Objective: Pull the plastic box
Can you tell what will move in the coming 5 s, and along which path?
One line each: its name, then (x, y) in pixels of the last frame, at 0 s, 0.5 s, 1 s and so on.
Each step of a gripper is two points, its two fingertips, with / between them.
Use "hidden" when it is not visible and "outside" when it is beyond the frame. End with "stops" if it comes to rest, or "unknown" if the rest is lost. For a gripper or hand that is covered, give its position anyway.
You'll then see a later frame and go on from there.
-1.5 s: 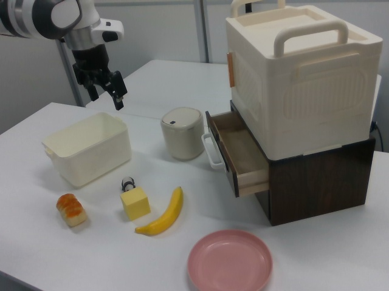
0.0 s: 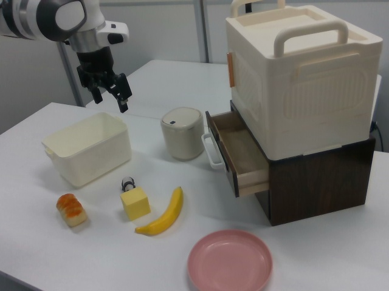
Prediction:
cream plastic box: (89, 149) (89, 149) (89, 149) (89, 149) (89, 149) (89, 149) (89, 149) (91, 152) (95, 155) (101, 159) (103, 161)
gripper: (124, 110)/(101, 102) (121, 110)/(98, 103) (112, 107)/(81, 108) (92, 109)/(63, 118) (96, 121)/(72, 134) (104, 133)/(82, 147) (105, 137)/(83, 150) (105, 140)/(81, 154) (117, 144)/(93, 159) (124, 147)/(100, 163) (121, 135)/(95, 145)

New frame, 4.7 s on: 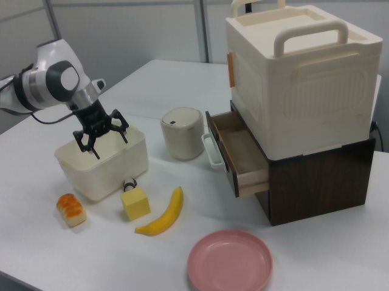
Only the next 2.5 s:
gripper: (125, 143)/(100, 157) (117, 130)/(90, 136) (121, 123)/(99, 121) (131, 124)/(110, 119) (130, 121)/(108, 115) (130, 122)/(107, 116)

